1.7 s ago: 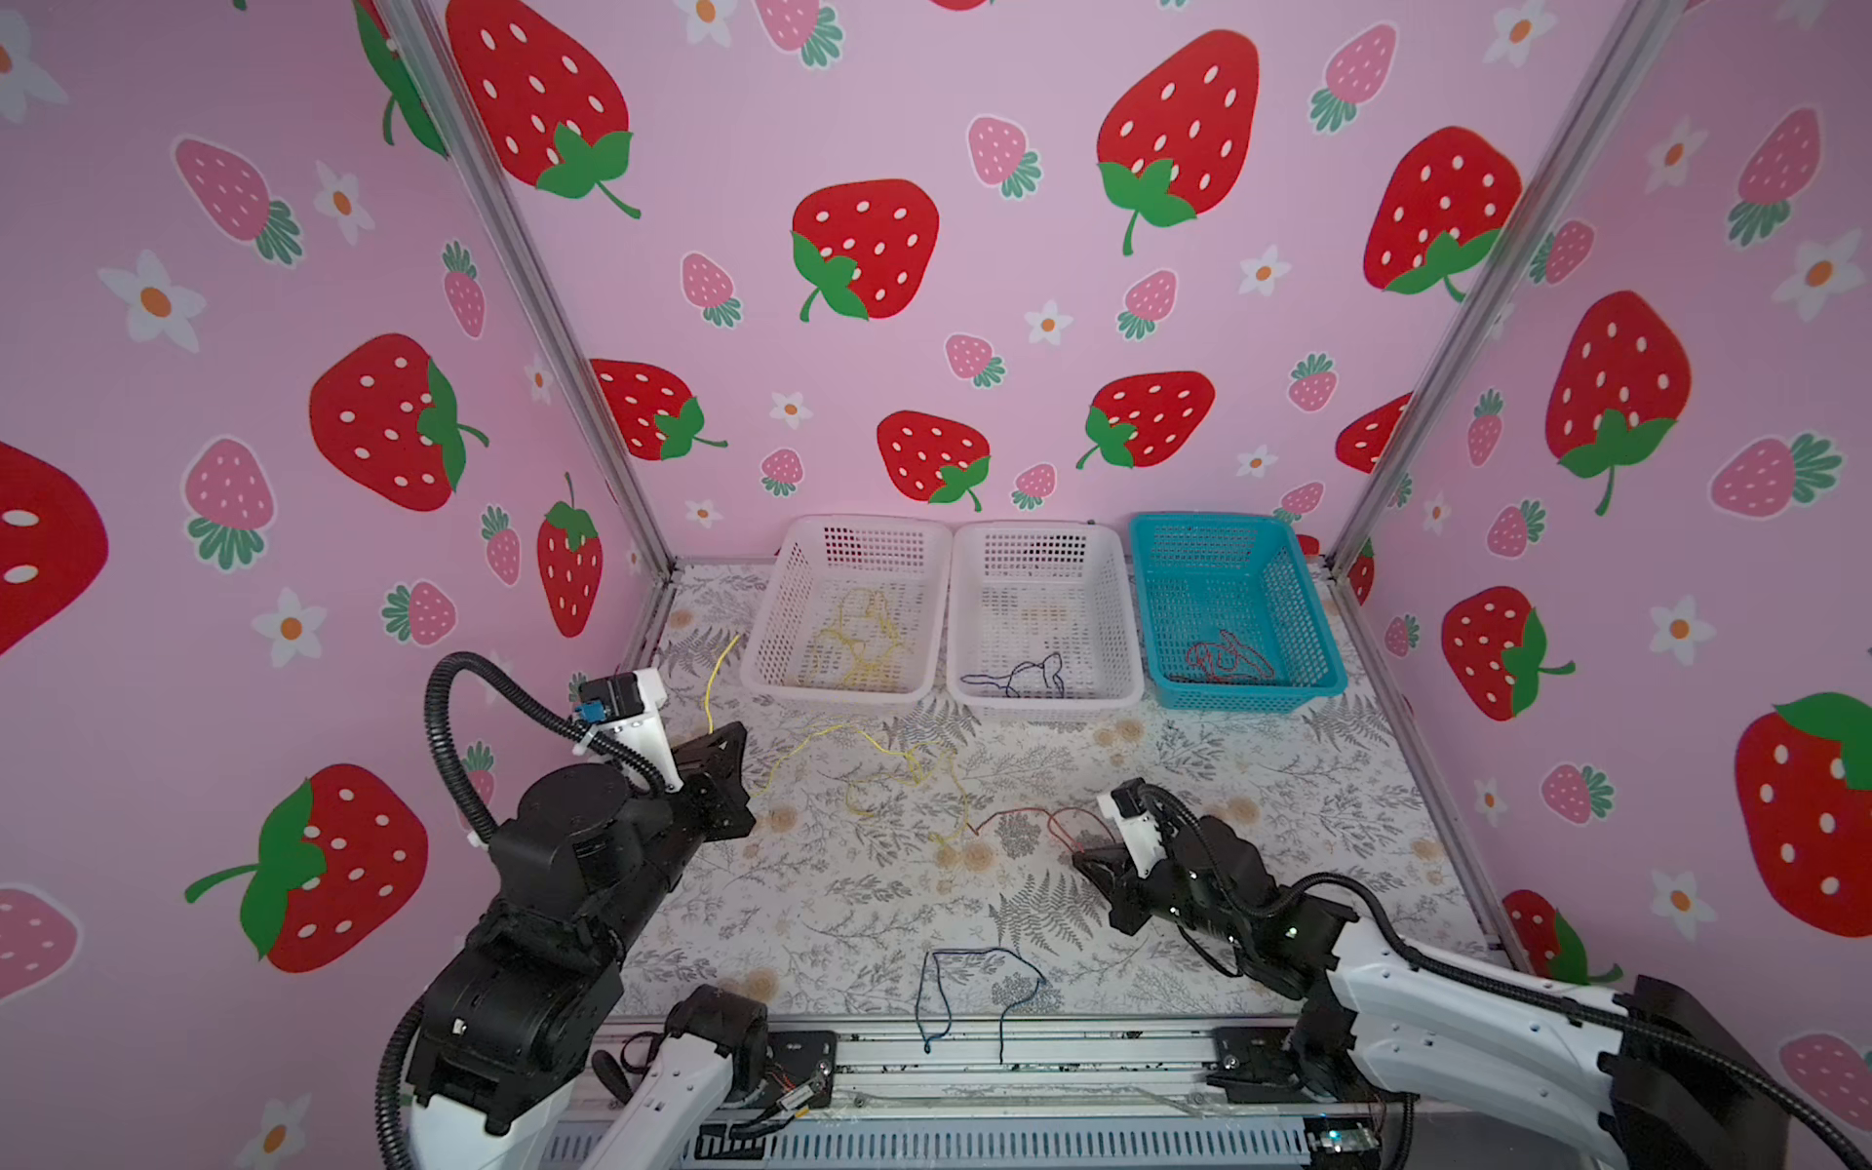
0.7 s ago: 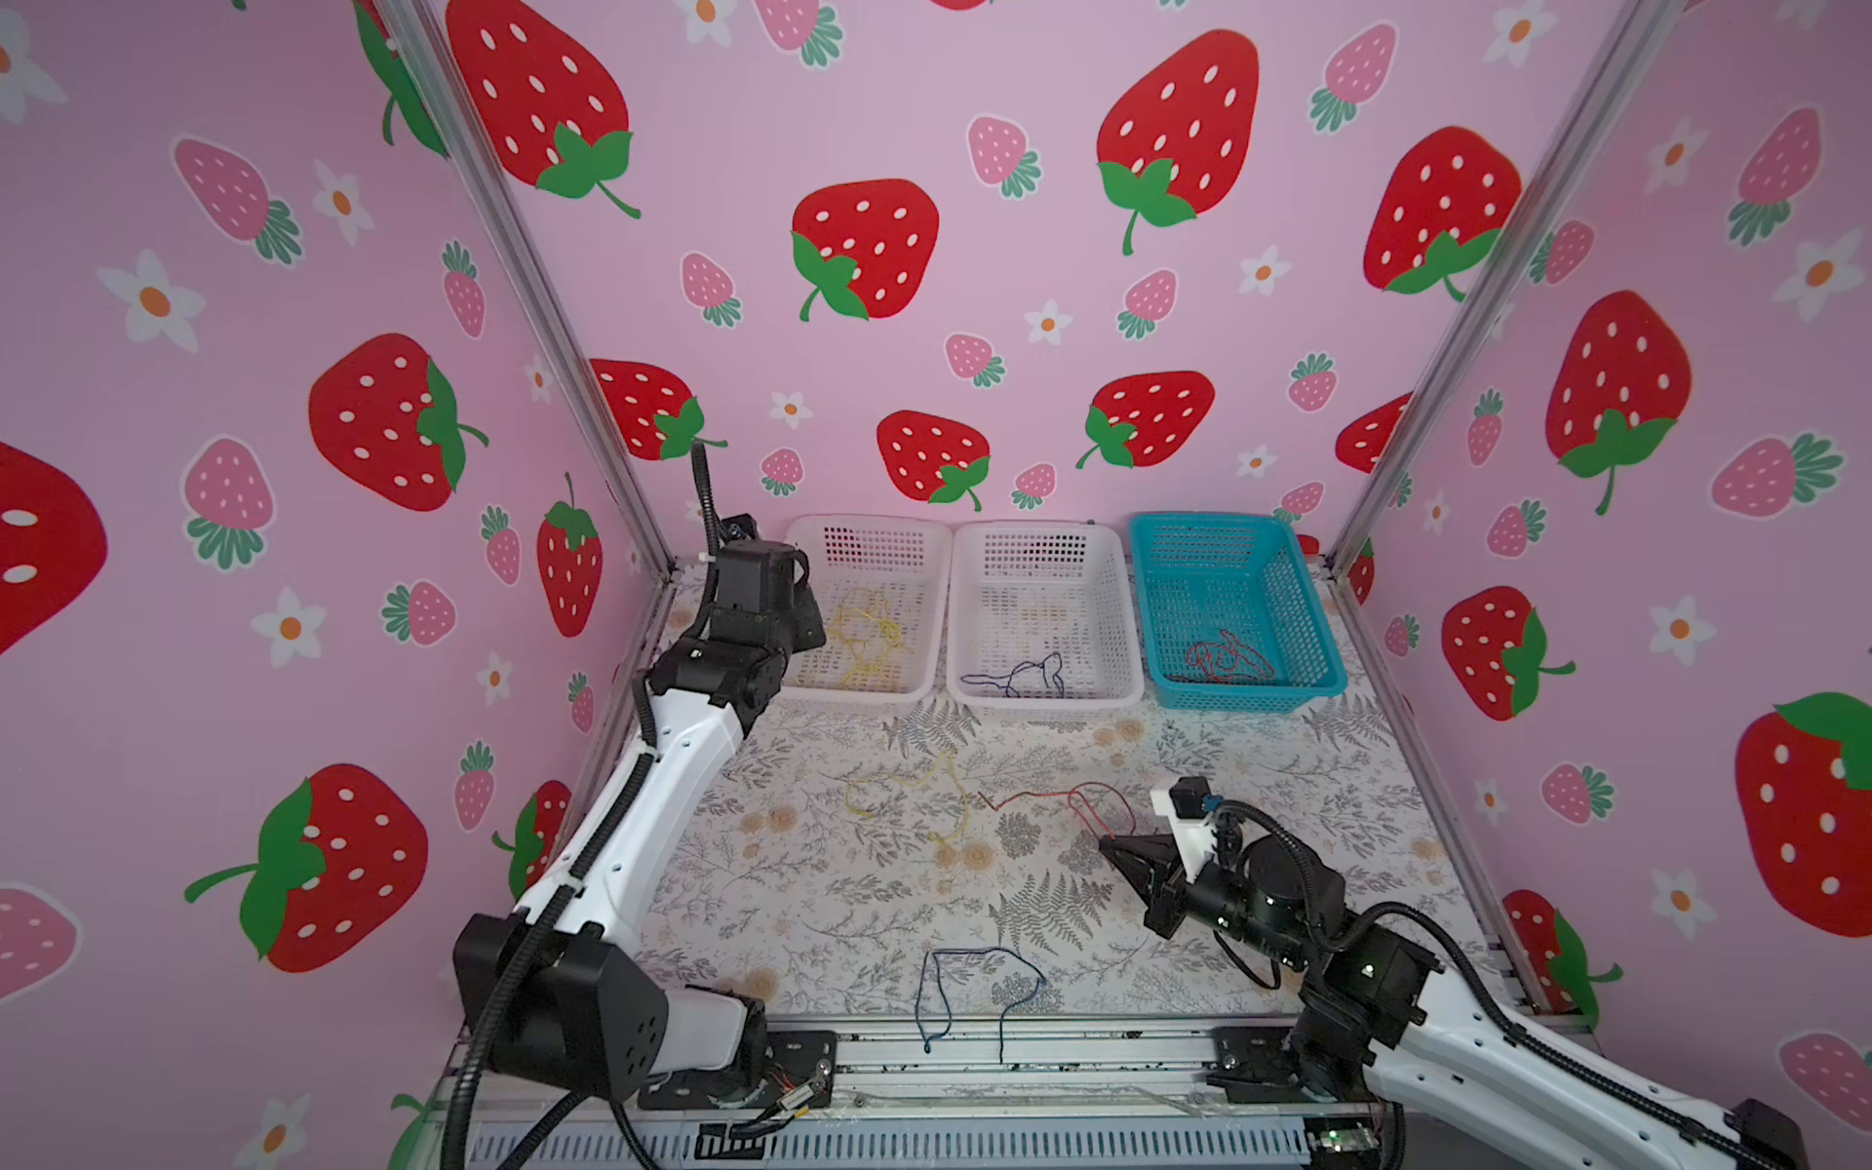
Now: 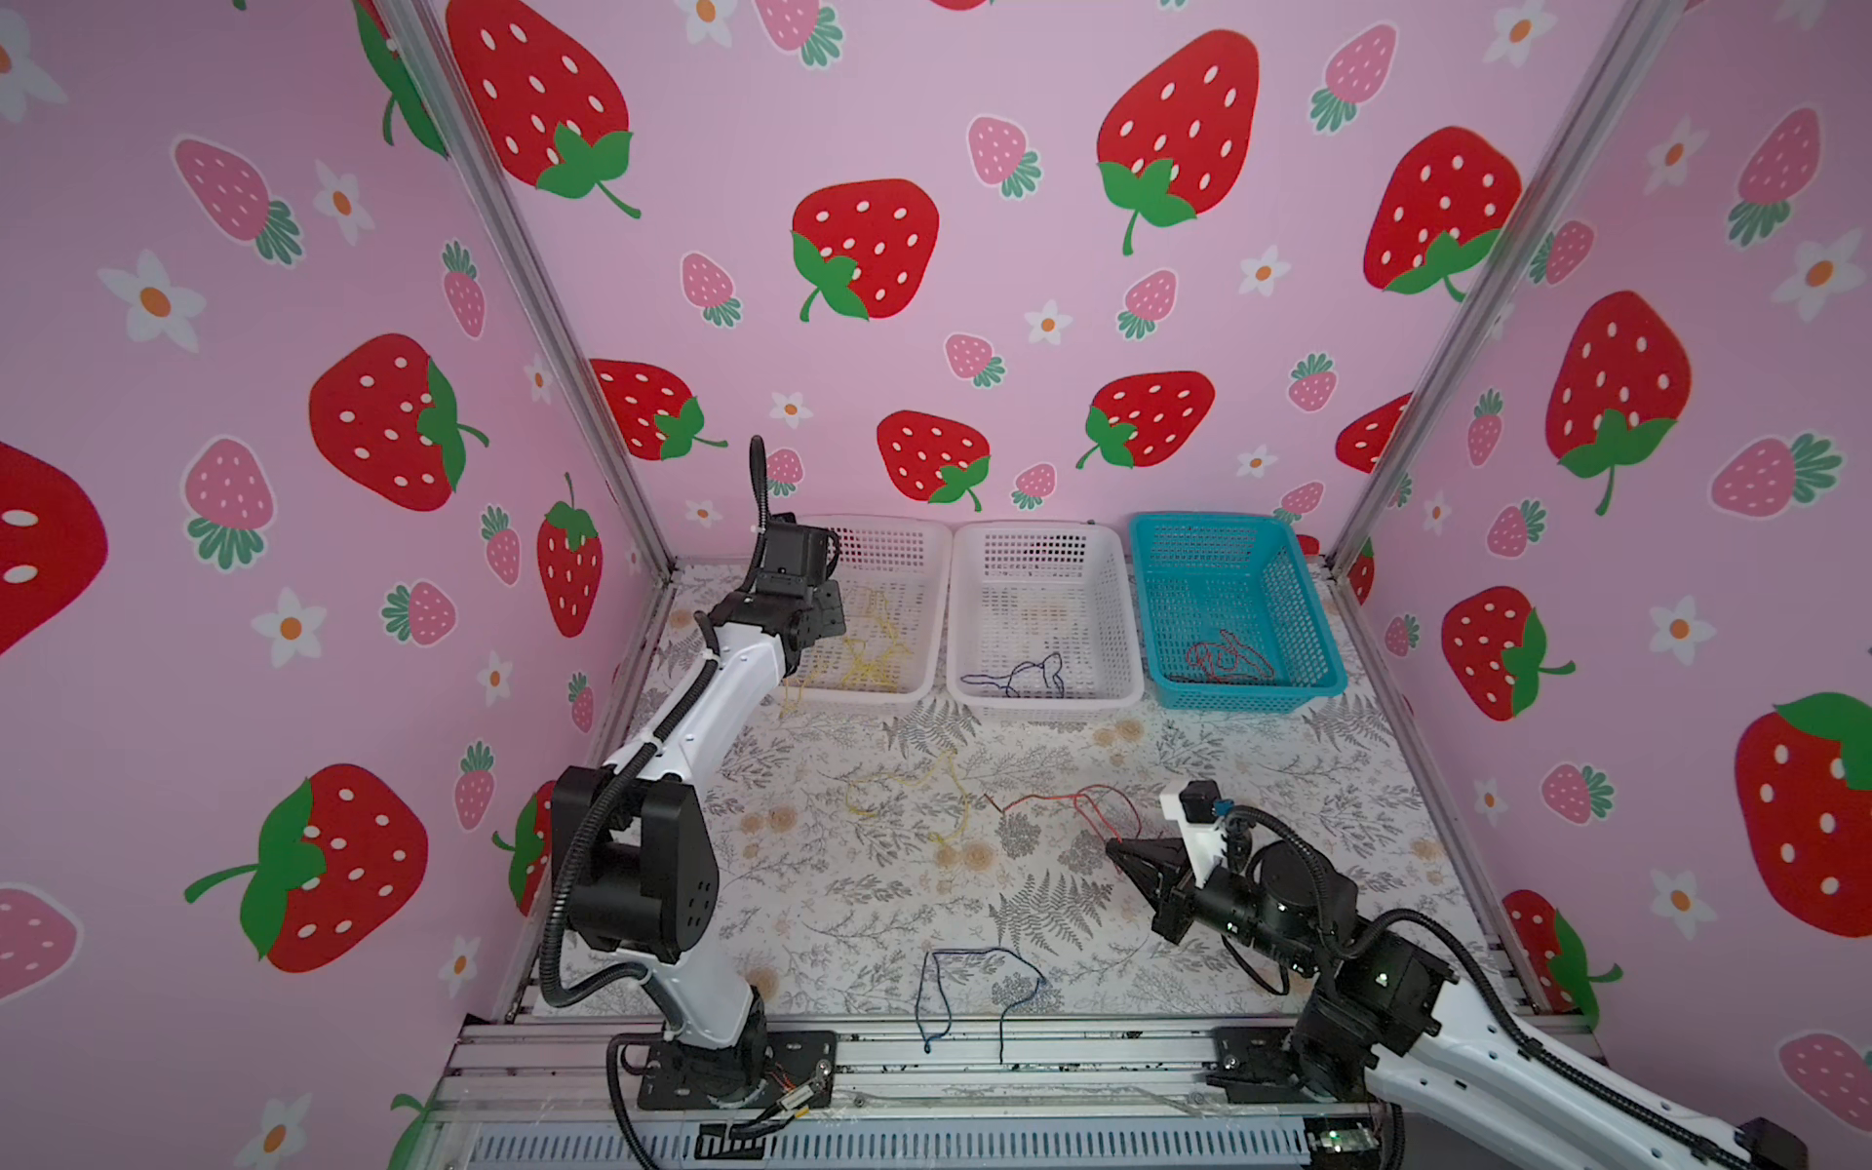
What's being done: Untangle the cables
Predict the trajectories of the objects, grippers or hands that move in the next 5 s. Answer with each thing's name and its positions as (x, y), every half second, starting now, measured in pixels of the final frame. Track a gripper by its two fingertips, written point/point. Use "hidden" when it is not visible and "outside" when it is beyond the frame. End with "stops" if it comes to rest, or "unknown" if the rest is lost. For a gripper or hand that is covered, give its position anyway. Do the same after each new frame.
red cable: (1065, 810) (1103, 735) (1140, 661) (1170, 588) (1195, 577) (1192, 604) (1192, 627) stops
yellow cable: (825, 655) (824, 661) (823, 667) (822, 673) (818, 681) (816, 684) (818, 680) (826, 661) (835, 643) (839, 626) (851, 625)
robot's left gripper: (790, 609)/(822, 605) (774, 589)/(821, 580) (745, 639)/(802, 621) (735, 727)/(794, 709) (736, 764)/(797, 747) (741, 764)/(801, 746) (776, 764)/(830, 749) (781, 716)/(826, 702) (794, 678)/(817, 672) (802, 613)/(804, 612) (825, 610)/(826, 610)
robot's right gripper: (1108, 847)/(1109, 846) (1117, 831)/(1117, 830) (1146, 755)/(1147, 755) (1205, 633)/(1206, 633) (1233, 581)/(1234, 581) (1232, 596)/(1250, 605) (1197, 575)/(1244, 594) (1111, 726)/(1158, 717) (1105, 791)/(1145, 772) (1055, 889)/(1090, 856) (1029, 938)/(1065, 897)

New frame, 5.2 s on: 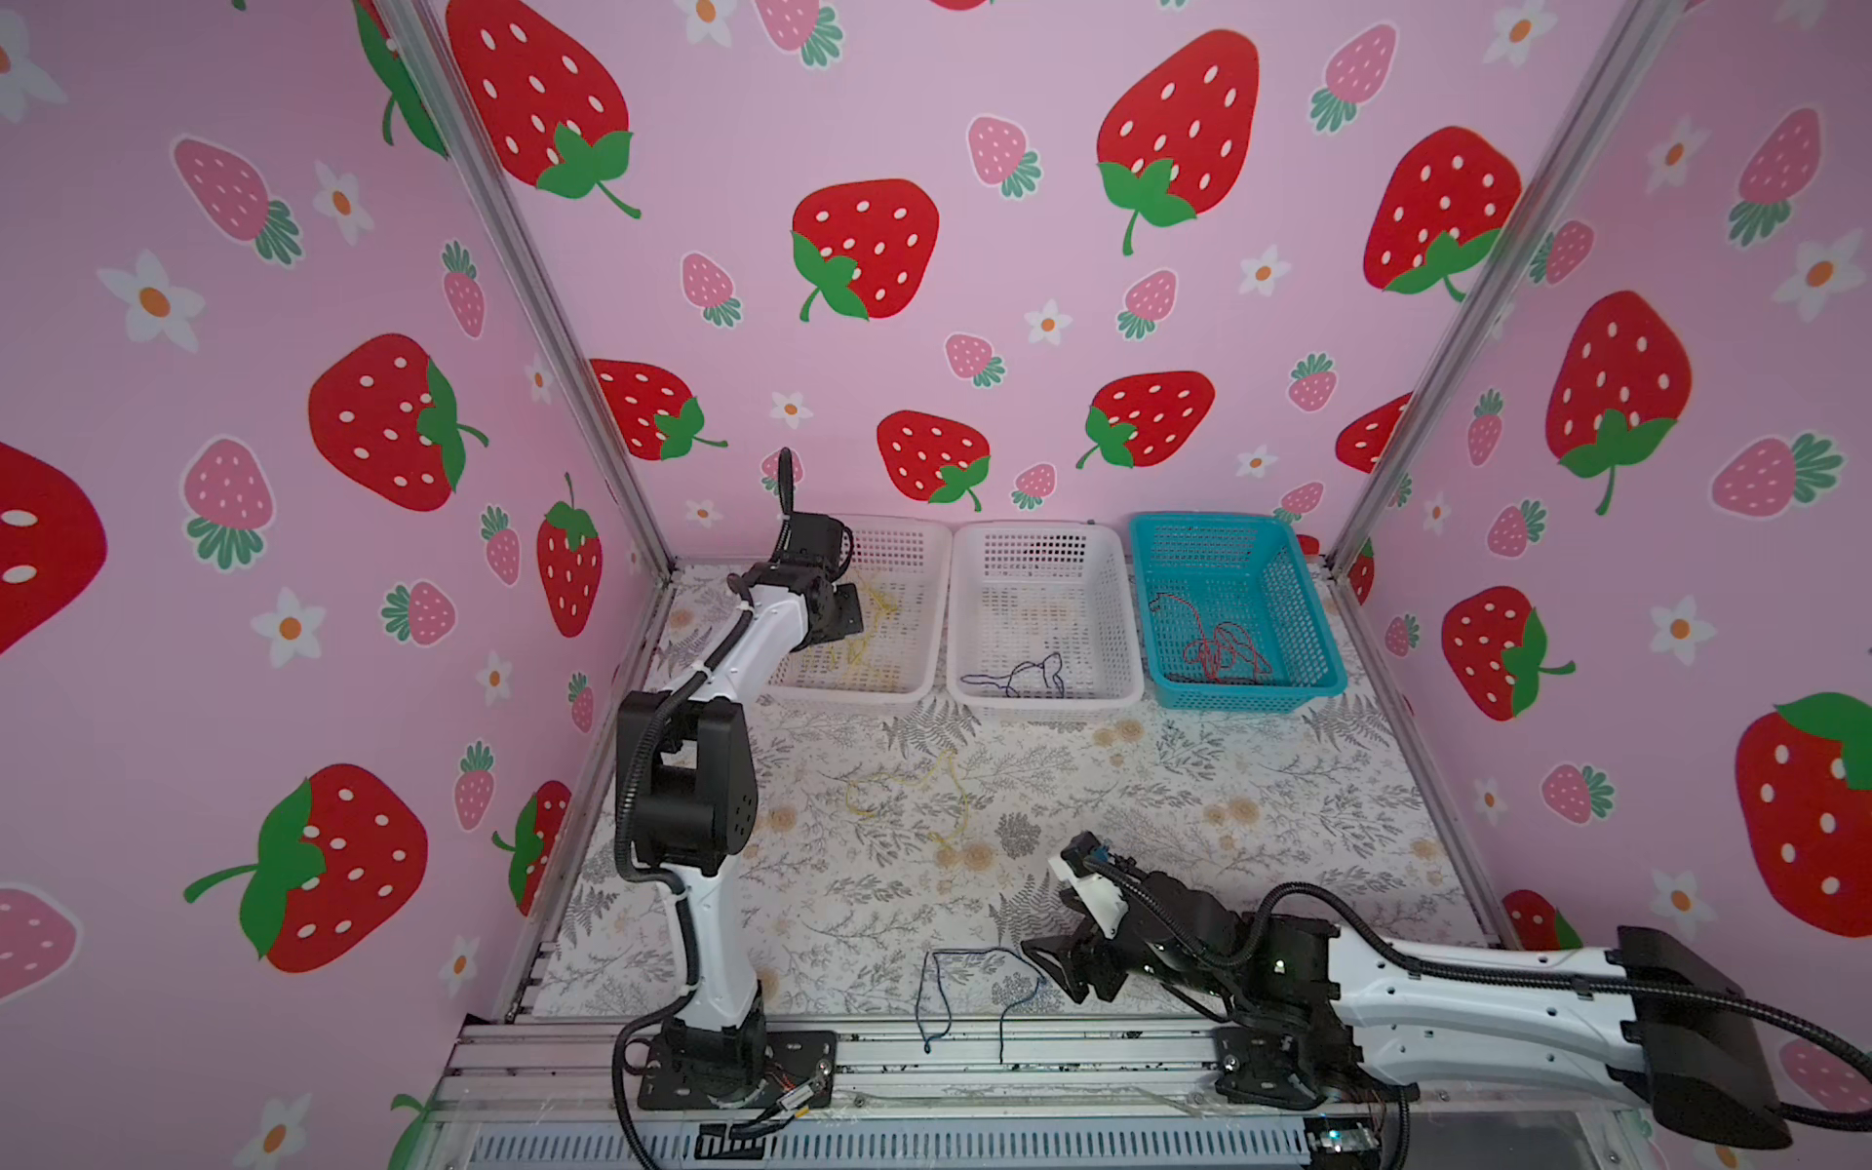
blue cable: (977, 994) (977, 994) (977, 994) (977, 994) (977, 995) (974, 997) (948, 962) (976, 785) (1012, 620) (1037, 620) (1045, 622)
robot's left gripper: (835, 623)/(836, 623) (852, 641)/(858, 641) (817, 592)/(860, 588) (759, 605)/(835, 586) (732, 734)/(808, 712) (717, 753)/(794, 728) (708, 775)/(788, 752) (707, 781)/(788, 758) (714, 786)/(794, 763) stops
robot's right gripper: (1024, 943)/(1061, 902) (1019, 951)/(1056, 910) (1014, 960)/(1051, 916) (1011, 1002)/(1047, 951) (969, 988)/(1000, 935) (966, 964)/(989, 923) (973, 935)/(975, 931) (987, 813)/(988, 812) (1050, 620)/(1051, 619) (1054, 617)/(1059, 616) (1004, 649)/(1041, 635)

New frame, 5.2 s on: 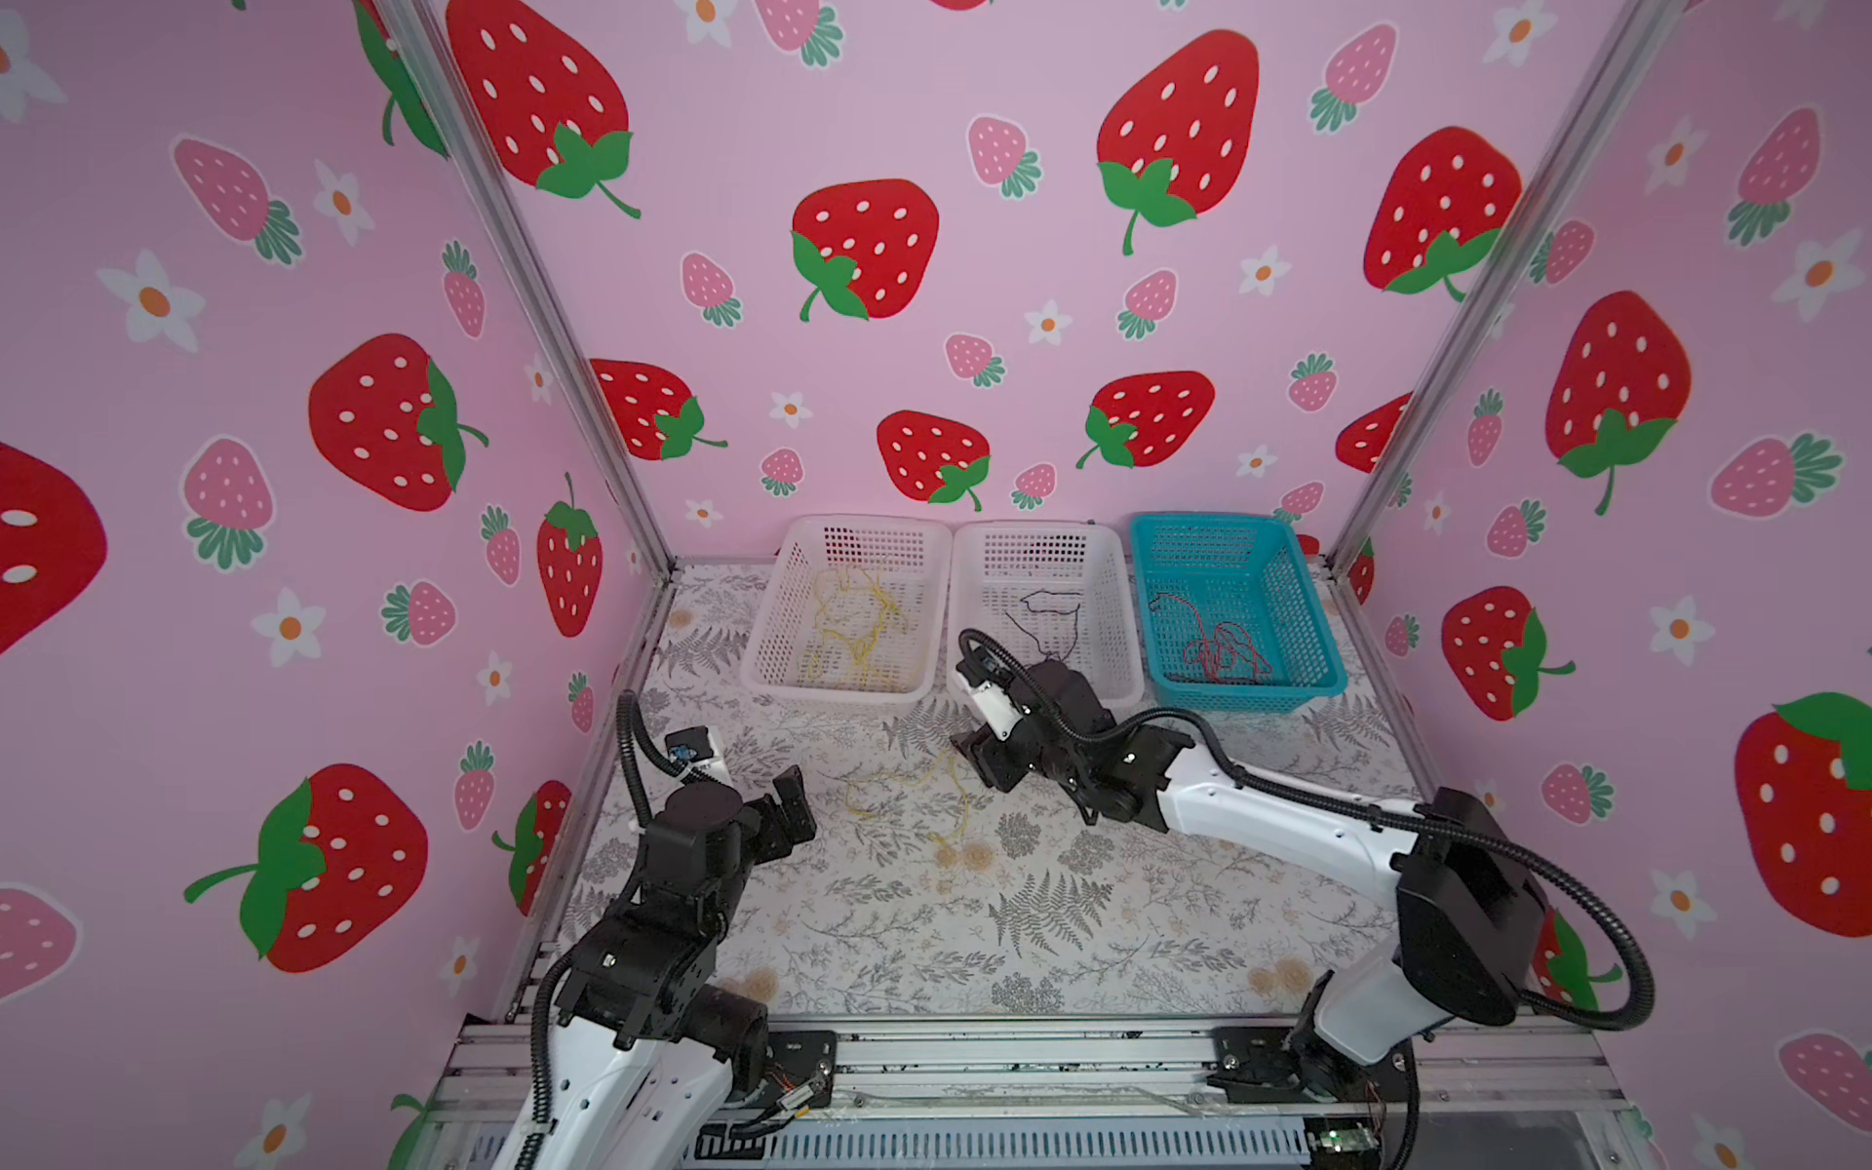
yellow cable: (910, 796) (910, 796) (910, 796) (910, 796) (910, 795) (907, 788) (896, 753) (878, 684) (869, 661) (860, 638) (854, 638)
robot's right gripper: (957, 731)/(991, 704) (914, 786)/(949, 774) (897, 779)/(928, 781) (893, 763)/(919, 768) (903, 758)/(917, 760) (907, 756)/(909, 756) (899, 721)/(900, 721) (889, 632)/(889, 632) (870, 570)/(871, 570) (864, 591)/(865, 591) (857, 597)/(868, 595)

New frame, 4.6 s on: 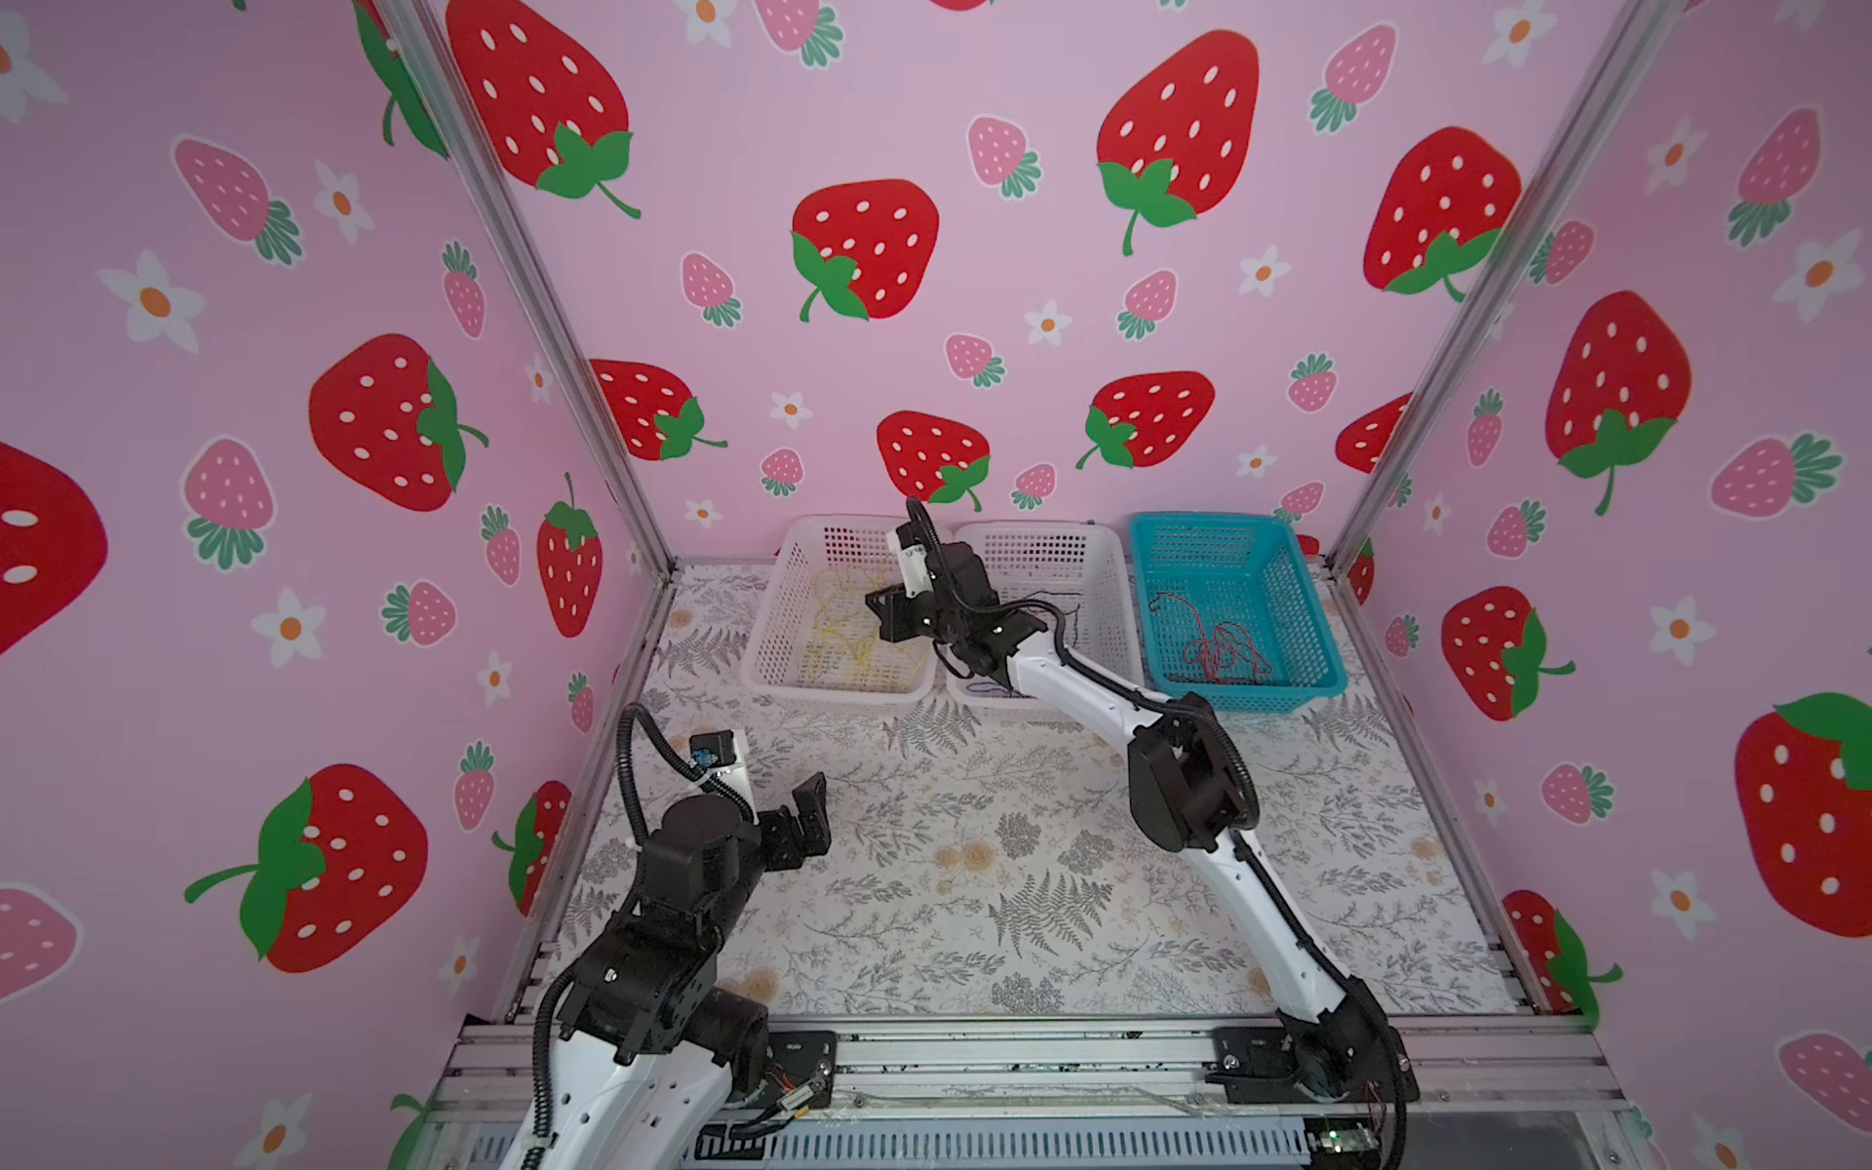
robot's left gripper: (744, 788)/(822, 780) (743, 790)/(821, 782) (740, 790)/(819, 781) (747, 790)/(825, 784) (746, 790)/(825, 784) (741, 791)/(820, 780) (740, 780)/(818, 766) (740, 782)/(818, 768) (741, 784)/(819, 770) (730, 771)/(809, 756) (705, 764)/(778, 742)
robot's right gripper: (864, 597)/(865, 597) (856, 597)/(870, 594) (855, 530)/(894, 521) (896, 569)/(956, 544) (1059, 641)/(1129, 619) (1201, 729)/(1280, 737) (1248, 727)/(1329, 753) (1288, 723)/(1363, 757) (1267, 715)/(1342, 738) (1253, 709)/(1326, 725) (1251, 709)/(1325, 725)

